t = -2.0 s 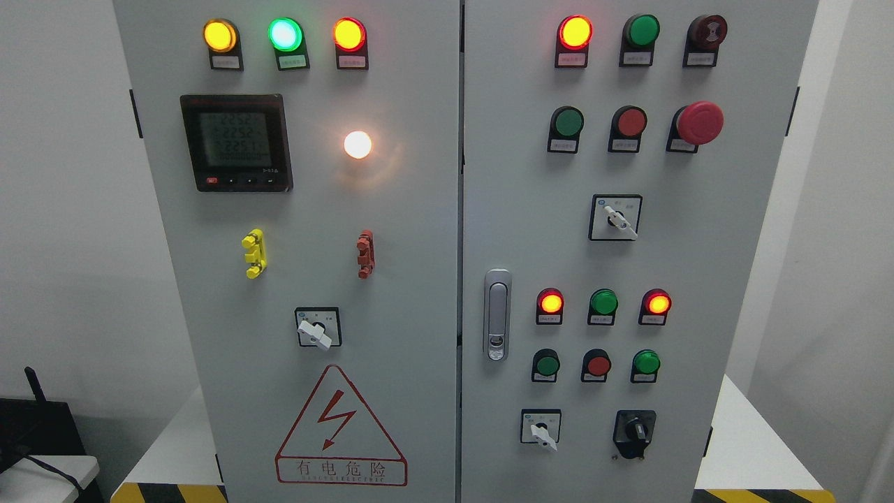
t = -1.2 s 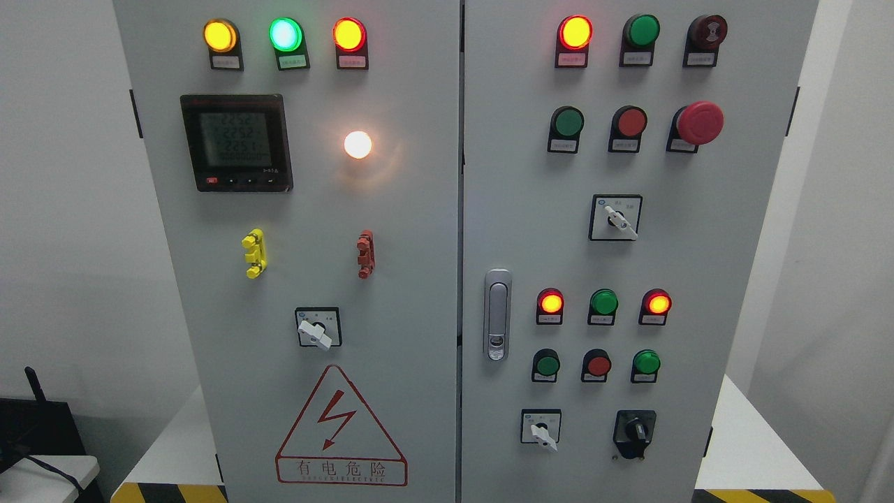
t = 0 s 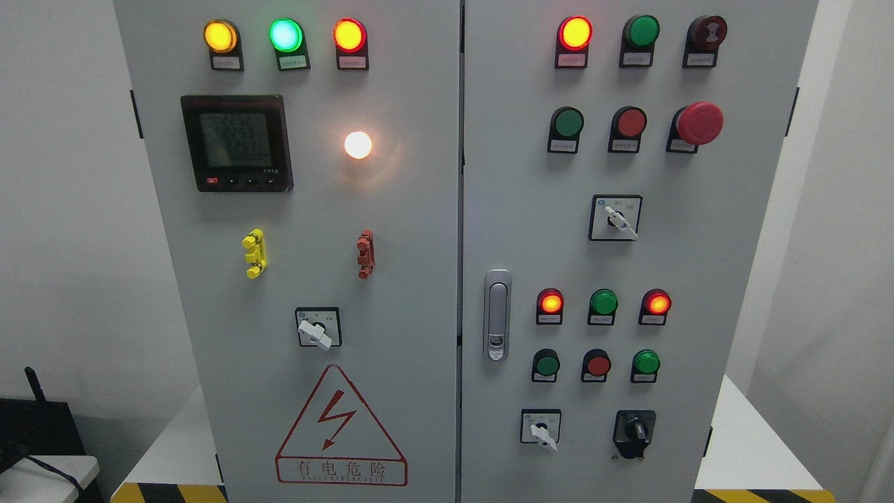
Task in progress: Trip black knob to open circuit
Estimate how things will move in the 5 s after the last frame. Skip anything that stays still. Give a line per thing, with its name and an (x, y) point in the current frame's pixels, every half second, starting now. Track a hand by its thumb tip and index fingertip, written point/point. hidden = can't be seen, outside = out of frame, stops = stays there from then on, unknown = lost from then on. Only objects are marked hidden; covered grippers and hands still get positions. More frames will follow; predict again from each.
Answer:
right robot hand: outside outside outside outside outside outside outside outside outside (648, 500)/(678, 486) (641, 484)/(670, 467)

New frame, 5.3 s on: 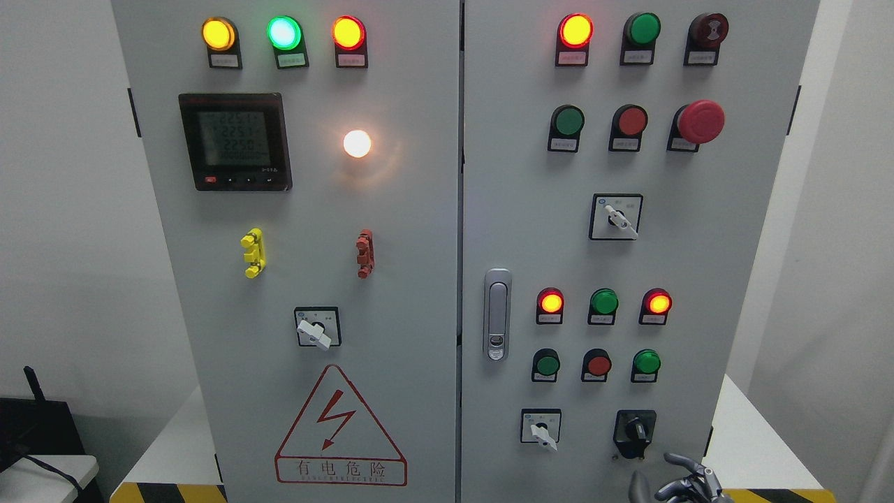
right robot hand: (637, 474)/(665, 456) (634, 467)/(662, 451) (630, 462)/(658, 448) (627, 458)/(654, 444) (626, 454)/(653, 441) stops

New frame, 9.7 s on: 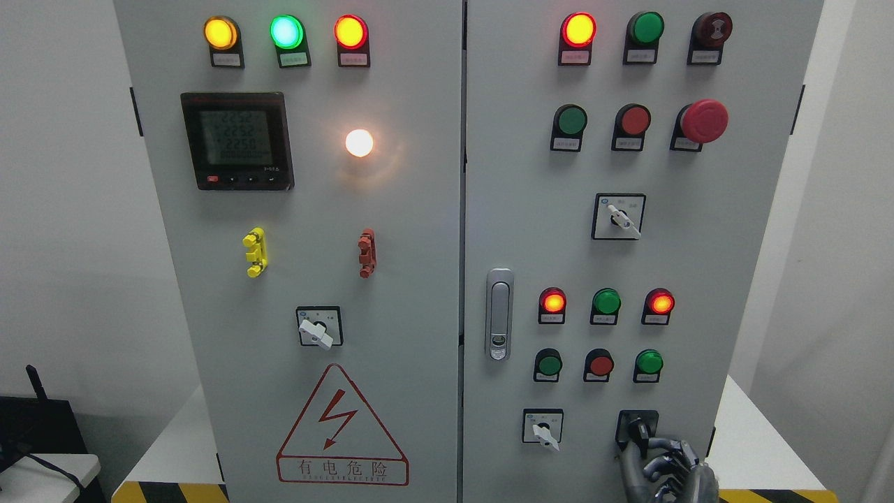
black rotary knob: (640, 432) (637, 432) (635, 431) (634, 430) (632, 430) (631, 430) (630, 430) (628, 430) (626, 429) stops
right robot hand: (631, 443)/(647, 443) (628, 442)/(644, 442) (624, 441)/(642, 442) (621, 439)/(641, 441) (619, 438)/(640, 440) (618, 437)/(639, 440) (617, 436)/(637, 440) (616, 436)/(635, 440) stops

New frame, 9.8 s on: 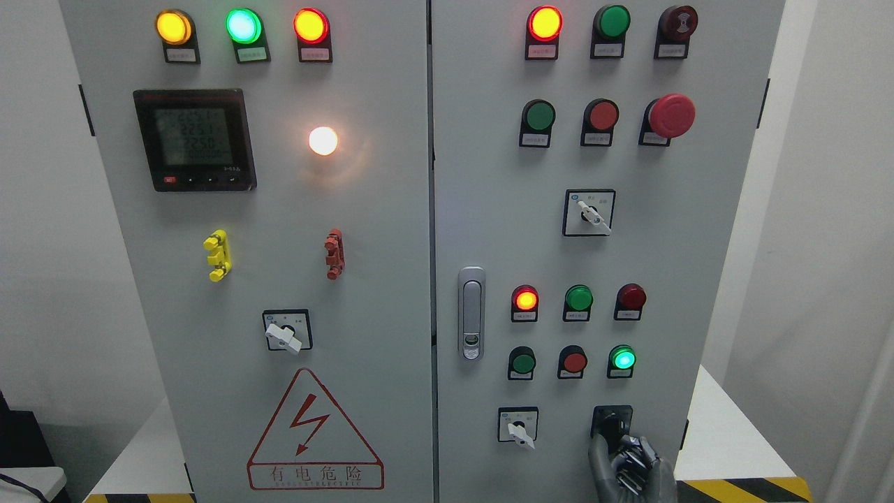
black rotary knob: (613, 426) (614, 427) (614, 427) (619, 428) (625, 429) stops
right robot hand: (598, 436)/(623, 437) (597, 437)/(624, 437) (597, 438)/(624, 437) (602, 440)/(629, 437) (609, 441)/(636, 437) (616, 442)/(640, 437) (621, 442)/(641, 437) (619, 441)/(639, 437) (610, 445)/(635, 437) (607, 450)/(634, 440) (616, 457)/(644, 436)

